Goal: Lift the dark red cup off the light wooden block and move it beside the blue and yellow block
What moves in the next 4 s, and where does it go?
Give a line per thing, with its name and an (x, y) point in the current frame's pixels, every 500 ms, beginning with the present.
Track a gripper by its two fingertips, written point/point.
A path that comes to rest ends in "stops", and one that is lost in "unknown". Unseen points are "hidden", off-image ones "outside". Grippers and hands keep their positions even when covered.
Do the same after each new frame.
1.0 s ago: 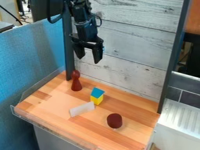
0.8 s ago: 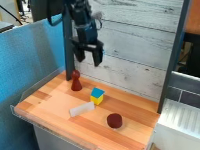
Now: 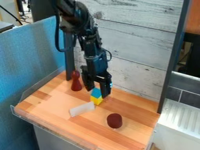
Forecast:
dark red cup: (115, 121) (115, 121) (115, 121) (114, 120) (114, 120) (113, 117) (107, 105) (109, 102) (117, 105)
black robot gripper: (89, 91)/(104, 98) (94, 104)/(108, 113) (97, 111)/(112, 121) (100, 115)/(113, 124) (102, 119)/(114, 128) (102, 120)/(114, 128) (98, 109)/(110, 116) (100, 105)/(113, 112) (107, 106)/(120, 113)

